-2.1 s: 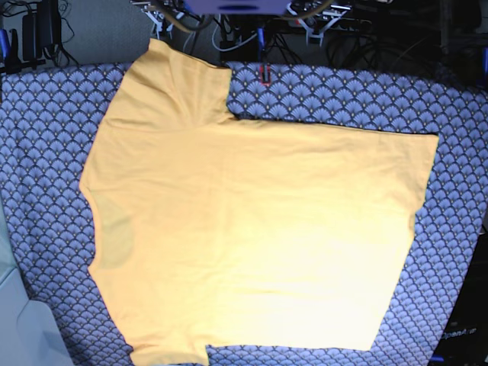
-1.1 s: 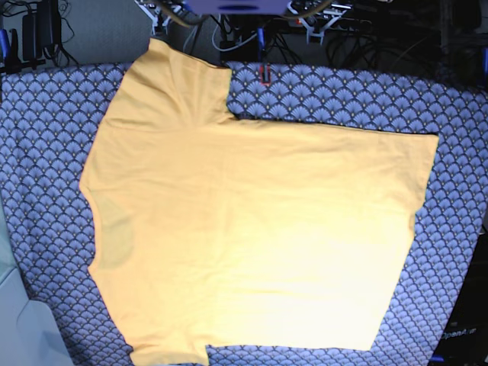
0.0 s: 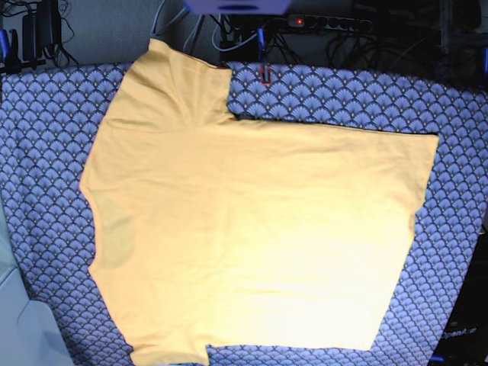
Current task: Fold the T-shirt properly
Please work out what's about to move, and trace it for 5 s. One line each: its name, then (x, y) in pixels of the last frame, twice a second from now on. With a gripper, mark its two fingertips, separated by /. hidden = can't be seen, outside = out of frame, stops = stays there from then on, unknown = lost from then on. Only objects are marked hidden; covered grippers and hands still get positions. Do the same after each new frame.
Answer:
robot's left gripper: outside outside outside outside (395, 22)/(393, 22) (417, 39)/(407, 38) (423, 60)/(413, 60) (418, 70)/(408, 69) (418, 70)/(408, 70) (425, 90)/(416, 91) (460, 131)/(450, 136)
robot's right gripper: outside outside outside (81, 7)/(79, 7) (125, 76)/(123, 76) (156, 90)/(144, 96) (129, 96)/(120, 99) (127, 80)/(117, 81) (145, 79)/(135, 81) (141, 81)/(140, 81) (140, 82)/(139, 82)

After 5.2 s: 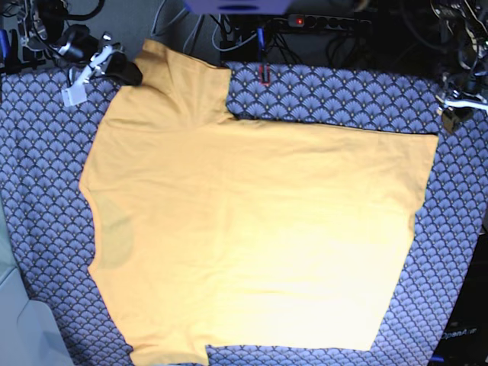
yellow T-shirt: (244, 223) (244, 223) (244, 223) (244, 221) (243, 222) (242, 242) (240, 259) stops
robot's left gripper: (461, 124)/(448, 133) (442, 135)/(428, 143) (437, 142)/(424, 151) (426, 145)/(426, 146) (432, 134)/(431, 134) (433, 186)/(432, 186) (412, 228)/(411, 228) (399, 234)/(398, 234) (398, 221)/(397, 221) (397, 217)/(396, 217) (397, 216)/(396, 216)
robot's right gripper: (139, 82)/(139, 82) (140, 82)/(139, 82) (140, 81)/(139, 81) (138, 84)/(137, 84) (115, 121)/(115, 121) (84, 184)/(83, 185) (81, 228)/(81, 228) (93, 214)/(93, 214) (102, 218)/(89, 219) (126, 204)/(113, 206) (117, 209)/(105, 210)

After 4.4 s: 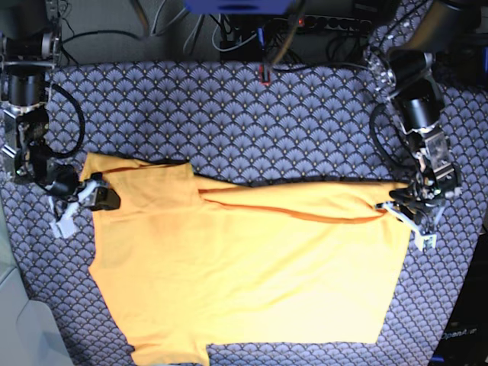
yellow T-shirt: (239, 260) (239, 260) (239, 260) (239, 263) (239, 266) (238, 269) (237, 271) (237, 272) (238, 273) stops
robot's left gripper: (397, 217)/(396, 217) (397, 217)/(396, 217) (395, 216)/(394, 216) (395, 216)/(394, 216) (406, 235)/(405, 235) (414, 254)/(413, 254) (395, 282)/(394, 281) (394, 283)/(393, 282) (403, 290)/(402, 290) (402, 287)/(401, 287) (417, 281)/(416, 281)
robot's right gripper: (119, 207)/(106, 208) (119, 212)/(107, 213) (125, 204)/(113, 205) (121, 211)/(120, 212) (109, 236)/(108, 237) (105, 247)/(104, 247) (107, 256)/(106, 256) (108, 274)/(107, 274) (118, 278)/(117, 278) (118, 274)/(117, 274) (119, 273)/(118, 273)

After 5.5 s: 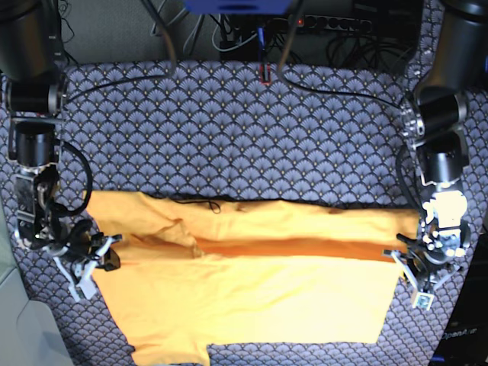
yellow T-shirt: (241, 273) (241, 273) (240, 273) (240, 273) (240, 273) (240, 273) (241, 273) (241, 273) (240, 272) (242, 261) (248, 239)
robot's left gripper: (408, 281)/(407, 281) (407, 269)/(398, 267) (408, 252)/(399, 250) (415, 231)/(394, 228) (427, 228)/(406, 227) (425, 225)/(404, 224) (428, 213)/(409, 217) (420, 212)/(401, 216) (404, 218)/(402, 218) (411, 203)/(410, 203) (429, 176)/(428, 176)
robot's right gripper: (120, 266)/(119, 266) (119, 264)/(118, 264) (115, 243)/(104, 245) (106, 221)/(87, 224) (114, 206)/(95, 209) (97, 199)/(96, 199) (97, 199)/(97, 199) (98, 198)/(97, 198) (98, 192)/(97, 192) (106, 165)/(105, 165) (88, 151)/(87, 151)

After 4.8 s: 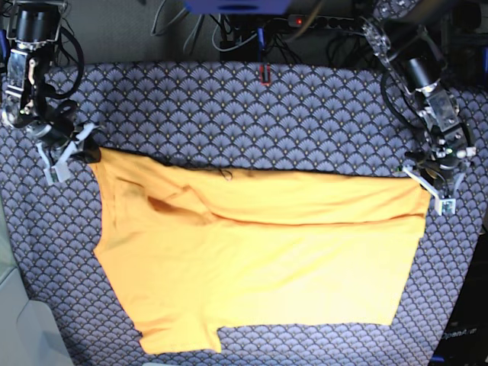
yellow T-shirt: (247, 249) (249, 225) (252, 210) (252, 210) (252, 210) (252, 210) (252, 210) (252, 210) (250, 205) (249, 195) (249, 188)
robot's left gripper: (425, 186)/(424, 187) (434, 161)/(433, 161) (433, 133)/(432, 133) (434, 133)/(433, 133) (434, 134)/(433, 134) (434, 138)/(433, 138) (434, 138)/(433, 138) (434, 138)/(433, 138) (435, 138)/(434, 138) (440, 133)/(439, 133) (436, 116)/(435, 116)
robot's right gripper: (100, 160)/(99, 160) (81, 139)/(80, 139) (77, 113)/(76, 113) (71, 114)/(70, 114) (80, 124)/(62, 127) (85, 135)/(67, 138) (92, 134)/(75, 135) (92, 130)/(90, 130) (89, 116)/(87, 117) (80, 103)/(78, 104) (75, 91)/(73, 91)

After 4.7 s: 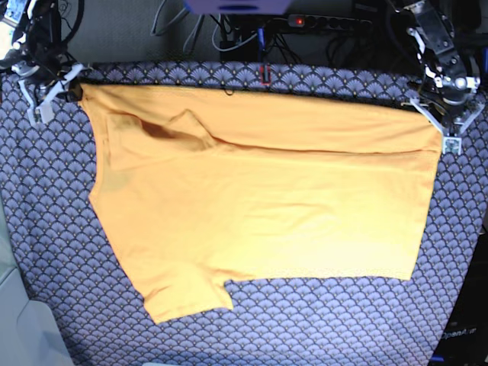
robot's left gripper: (441, 126)/(440, 126) (436, 113)/(434, 113) (437, 105)/(422, 103) (461, 101)/(436, 99) outside/(466, 143) (443, 232)/(417, 226) (413, 269)/(388, 263) (415, 253)/(390, 247) (418, 247)/(393, 246) (428, 256)/(404, 260) (426, 250)/(401, 256)
robot's right gripper: (80, 98)/(78, 98) (75, 91)/(74, 91) (79, 88)/(67, 90) (55, 89)/(40, 91) (12, 147)/outside (77, 243)/(61, 246) (119, 252)/(105, 254) (123, 241)/(111, 242) (112, 245)/(110, 246) (112, 238)/(111, 238) (111, 237)/(110, 237)

